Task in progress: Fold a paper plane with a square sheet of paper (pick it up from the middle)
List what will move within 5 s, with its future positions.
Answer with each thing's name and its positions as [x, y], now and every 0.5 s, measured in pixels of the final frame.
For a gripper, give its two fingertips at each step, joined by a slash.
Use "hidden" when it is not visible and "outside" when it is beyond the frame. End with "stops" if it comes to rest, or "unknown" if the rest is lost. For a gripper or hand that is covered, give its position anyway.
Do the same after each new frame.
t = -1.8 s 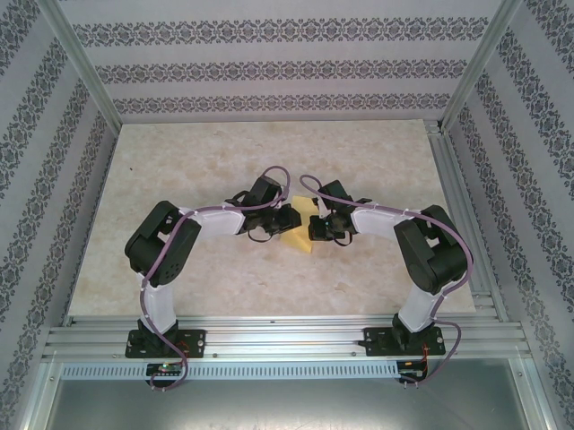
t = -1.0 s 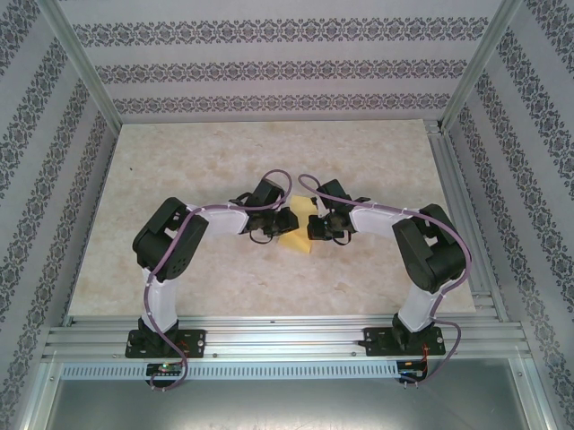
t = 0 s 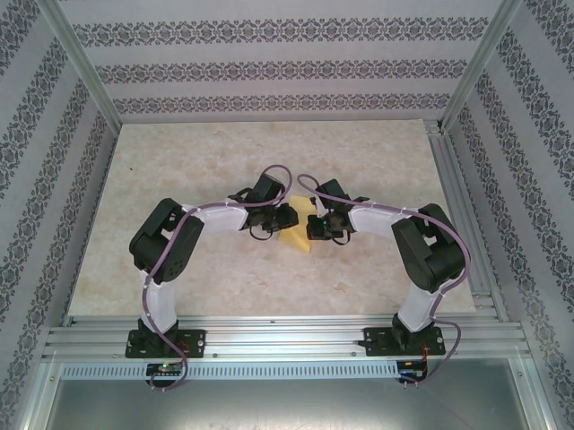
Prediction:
robot's left gripper: [291, 224]/[296, 223] [295, 226]/[296, 226] [298, 235]/[298, 235] [297, 237]/[298, 237] [300, 239]/[300, 238] [299, 244]/[299, 244] [300, 239]/[302, 239] [302, 246]/[303, 246] [299, 249]/[300, 249] [301, 250]/[303, 250] [304, 250]/[304, 250]

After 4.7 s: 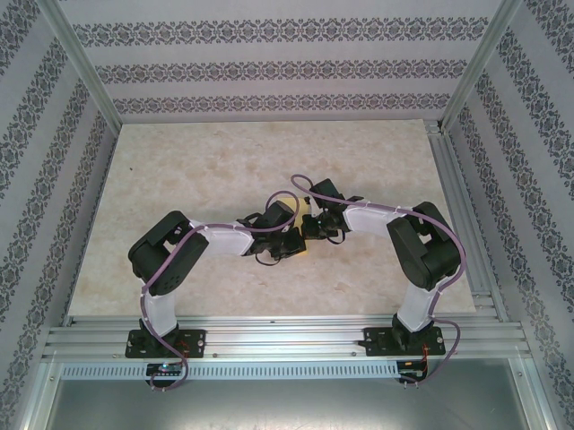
robot's left gripper: [301, 250]/[304, 250] [304, 250]/[305, 250] [305, 250]/[305, 250] [303, 251]/[304, 251] [304, 250]/[305, 250] [303, 250]/[304, 250] [304, 241]/[305, 240] [303, 236]/[304, 235] [302, 237]/[303, 237] stops
robot's right gripper: [304, 235]/[304, 235] [304, 235]/[304, 235] [304, 235]/[304, 235] [309, 222]/[314, 223] [312, 245]/[312, 245] [307, 248]/[307, 248] [312, 243]/[312, 243] [311, 245]/[311, 245] [306, 245]/[306, 245] stops

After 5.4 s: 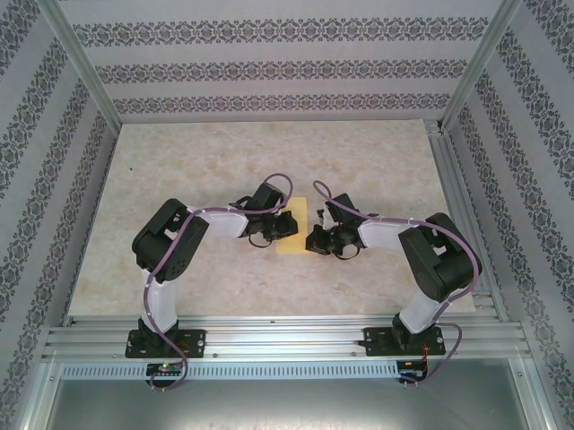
robot's left gripper: [293, 232]/[296, 231] [291, 230]/[294, 229] [287, 228]/[289, 227] [281, 223]/[284, 222] [270, 216]/[273, 214] [290, 220]/[293, 219] [291, 233]/[293, 233] [292, 233]/[293, 233] [292, 233]/[294, 232] [287, 215]/[293, 213] [284, 226]/[288, 224]
robot's right gripper: [306, 249]/[306, 249] [306, 249]/[306, 249] [306, 249]/[306, 249] [306, 249]/[306, 249] [306, 249]/[306, 249] [306, 249]/[306, 249] [306, 249]/[306, 249] [309, 252]/[309, 252] [317, 258]/[317, 258] [310, 237]/[316, 239] [304, 237]/[310, 239]

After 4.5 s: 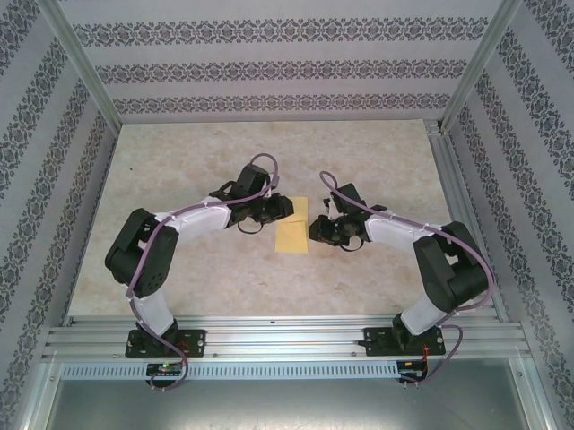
yellow paper sheet: [291, 225] [291, 225] [291, 225] [291, 224] [291, 223] hidden hidden hidden [302, 242] stops
robot's left gripper: [287, 215]/[293, 212] [284, 226]/[288, 225] [285, 233]/[288, 231] [285, 233]/[288, 232] [285, 233]/[288, 232] [280, 224]/[286, 221] [225, 207]/[232, 202] [215, 212]/[222, 205] [262, 225]/[267, 221] [297, 243]/[301, 242] [294, 246]/[297, 245]
robot's right gripper: [310, 237]/[315, 239] [304, 237]/[310, 239] [301, 234]/[308, 237] [302, 236]/[307, 238] [300, 233]/[304, 235] [309, 231]/[309, 231] [329, 229]/[329, 229] [294, 253]/[299, 249] [324, 231]/[336, 232] [327, 250]/[337, 254] [320, 245]/[330, 248]

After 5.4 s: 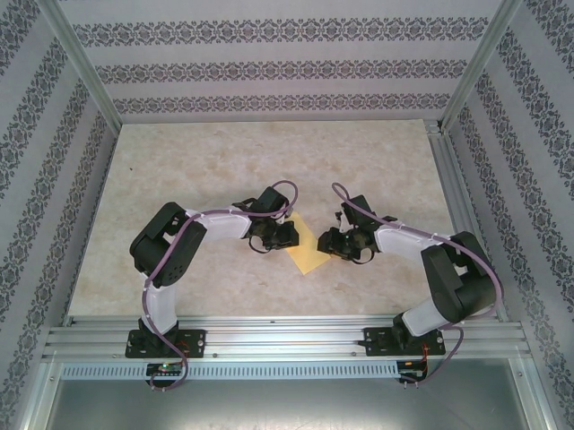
robot's left gripper: [294, 246]/[297, 245] [294, 246]/[298, 245] [297, 243]/[307, 239] [298, 246]/[310, 238] [303, 246]/[310, 239] [304, 247]/[309, 242] [303, 248]/[308, 244] [305, 245]/[310, 240] [306, 253]/[311, 249] stops
robot's right gripper: [319, 249]/[329, 253] [315, 249]/[324, 253] [312, 245]/[319, 250] [308, 241]/[314, 246] [306, 242]/[312, 249] [308, 244]/[314, 250] [308, 241]/[313, 252] [309, 237]/[314, 250] [313, 233]/[318, 247] stops

